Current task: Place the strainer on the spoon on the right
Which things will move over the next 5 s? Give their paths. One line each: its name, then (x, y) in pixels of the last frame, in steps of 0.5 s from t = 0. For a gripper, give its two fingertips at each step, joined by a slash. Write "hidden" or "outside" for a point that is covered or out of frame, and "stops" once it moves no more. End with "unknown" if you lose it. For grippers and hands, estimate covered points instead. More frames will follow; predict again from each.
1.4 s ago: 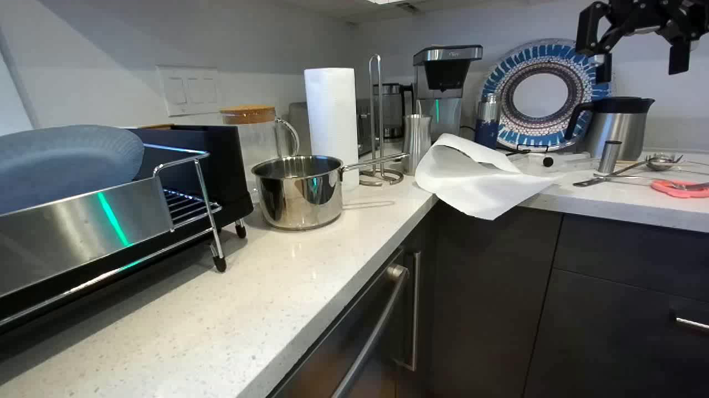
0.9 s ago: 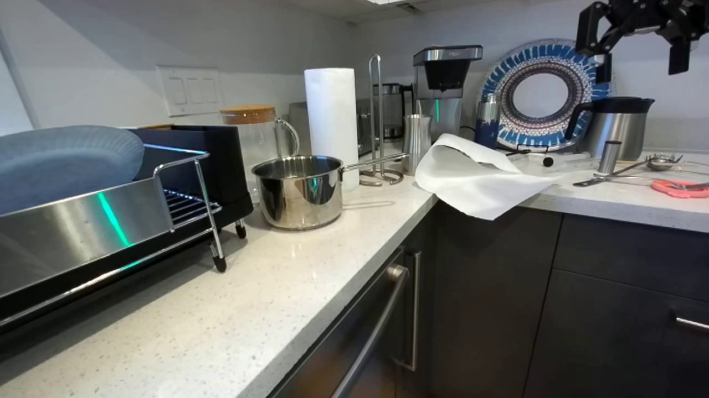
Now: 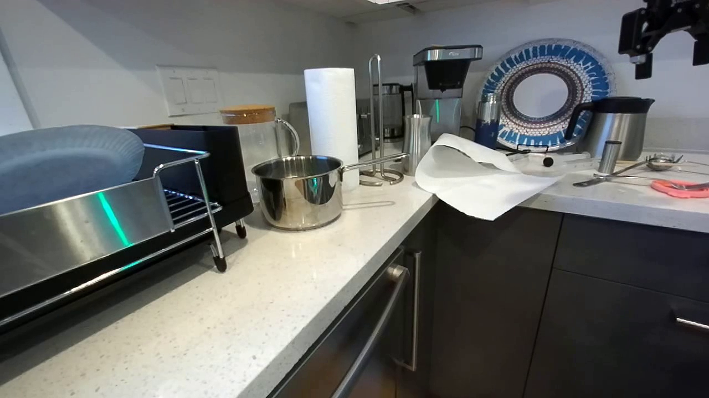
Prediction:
black robot gripper: (642, 77)/(701, 64) outside outside outside outside outside outside outside outside outside (705, 148)/(708, 148)

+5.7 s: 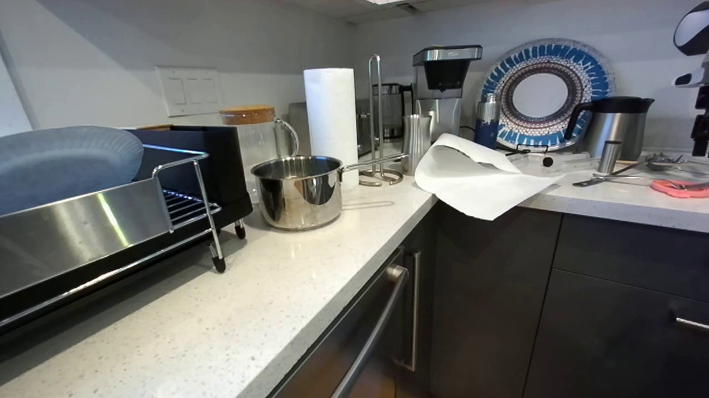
small metal mesh strainer: (675, 166) (675, 166) (675, 166) (678, 163) (684, 157) (693, 151) hidden hidden hidden hidden hidden
black robot gripper: (698, 155)/(708, 156) (693, 160)/(702, 161) (689, 165)/(697, 166) (691, 164)/(698, 165) (697, 158)/(703, 159) outside outside outside outside outside outside

